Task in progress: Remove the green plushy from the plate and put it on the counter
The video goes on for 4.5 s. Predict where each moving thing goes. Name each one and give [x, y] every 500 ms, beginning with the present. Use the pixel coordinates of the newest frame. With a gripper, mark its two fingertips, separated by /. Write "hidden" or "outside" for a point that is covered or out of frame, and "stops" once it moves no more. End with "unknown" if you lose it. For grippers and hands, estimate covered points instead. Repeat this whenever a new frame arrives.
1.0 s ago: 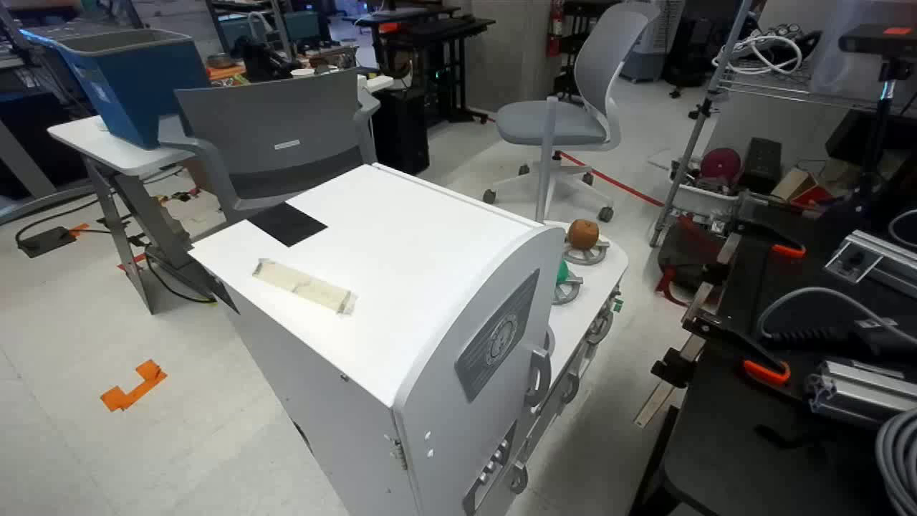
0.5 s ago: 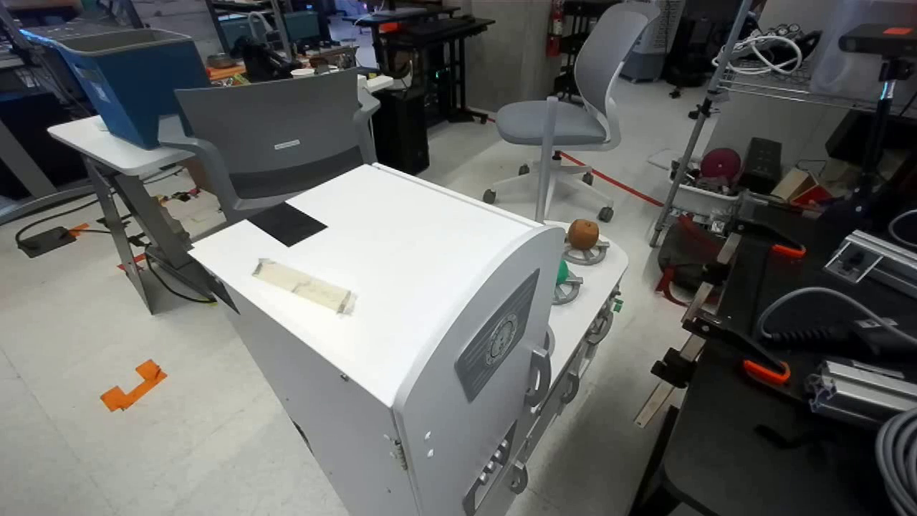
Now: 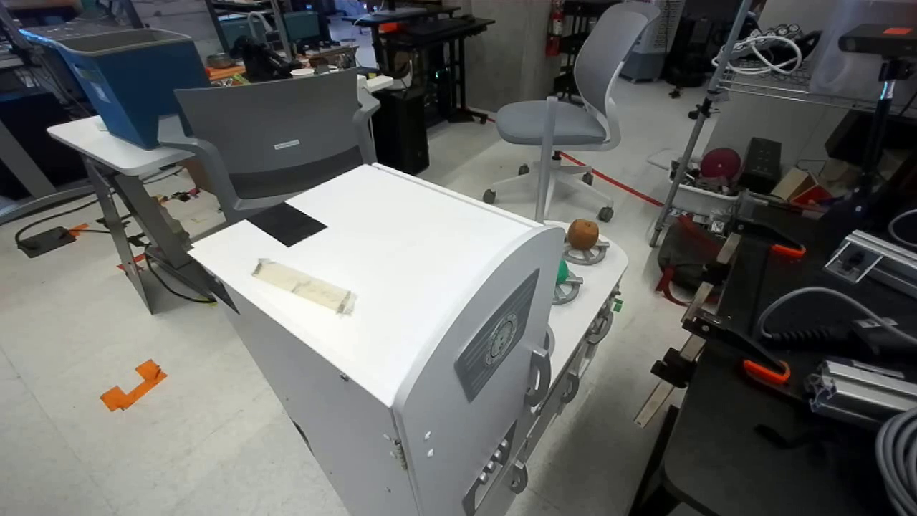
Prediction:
green plush toy: [556, 271] [556, 271] [556, 271] [556, 271] [556, 271] [556, 271] [556, 271] [567, 265] [591, 263] [604, 267]
gripper: outside [735, 19]/[699, 20] [637, 134]/[603, 146] [599, 212]/[570, 228] [580, 245]/[554, 264] [569, 251]/[546, 272] [560, 261]/[550, 270] [569, 260]/[564, 264] [598, 257]/[592, 261] [611, 262]/[604, 267]

